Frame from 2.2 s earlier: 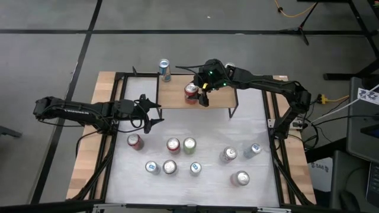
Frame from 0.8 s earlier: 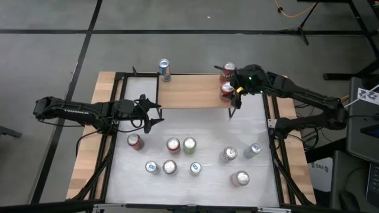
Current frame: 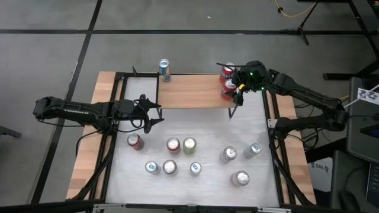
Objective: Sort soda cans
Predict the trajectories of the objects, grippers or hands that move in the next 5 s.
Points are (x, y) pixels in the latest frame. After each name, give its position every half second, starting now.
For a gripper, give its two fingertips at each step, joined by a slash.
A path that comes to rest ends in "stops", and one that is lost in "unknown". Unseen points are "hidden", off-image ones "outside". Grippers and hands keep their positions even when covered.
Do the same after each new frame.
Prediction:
robot's left gripper: (162, 107)/(164, 119) (162, 107)/(164, 119) (162, 106)/(165, 117) (167, 109)/(168, 121) (173, 124)/(175, 138) (161, 144)/(168, 153) (145, 165)/(159, 165) (147, 169)/(161, 167) (146, 169)/(160, 167) (145, 168)/(159, 165) (142, 167)/(156, 164)
robot's right gripper: (225, 94)/(228, 81) (226, 92)/(230, 79) (227, 87)/(231, 73) (229, 96)/(229, 82) (228, 114)/(224, 99) (232, 132)/(224, 116) (233, 137)/(224, 122) (227, 130)/(222, 114) stops

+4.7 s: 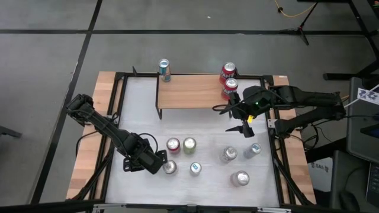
robot's left gripper: (145, 169)/(159, 165) (141, 166)/(156, 163) (144, 166)/(158, 163) (147, 167)/(158, 165) (149, 161)/(158, 161) (146, 138)/(154, 143) (159, 103)/(165, 109) (158, 88)/(163, 95) stops
robot's right gripper: (225, 131)/(220, 115) (225, 131)/(220, 115) (225, 131)/(220, 115) (225, 131)/(220, 115) (225, 131)/(220, 115) (225, 131)/(219, 116) (221, 132)/(216, 117) (215, 132)/(210, 116) stops

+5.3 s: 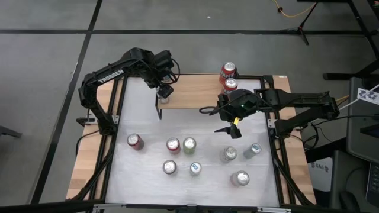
robot's left gripper: (158, 87)/(166, 94) (158, 88)/(166, 93) (158, 88)/(166, 93) (157, 87)/(166, 94) (156, 85)/(166, 91) (159, 82)/(170, 87) (156, 78)/(167, 85) (150, 91)/(161, 99) (153, 99)/(164, 106) (157, 93)/(168, 100) (159, 89)/(170, 95)

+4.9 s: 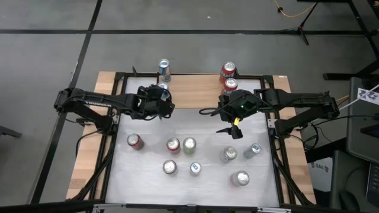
slim blue and silver can: (163, 93) (163, 93) (165, 91) (169, 88) (166, 85) stops
robot's left gripper: (159, 89)/(170, 96) (158, 87)/(169, 93) (161, 88)/(169, 93) (166, 85)/(172, 91) (164, 81)/(169, 87) (165, 80)/(169, 87) (164, 78)/(168, 87) stops

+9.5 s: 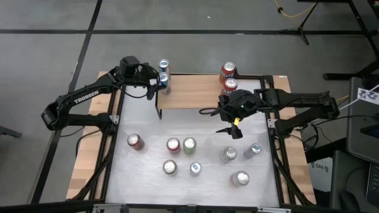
robot's left gripper: (164, 78)/(166, 87) (162, 77)/(165, 85) (161, 75)/(165, 85) (156, 73)/(160, 83) (158, 71)/(163, 81) (155, 58)/(163, 66) (157, 62)/(166, 70) (159, 67)/(168, 74) (158, 72)/(167, 79) stops

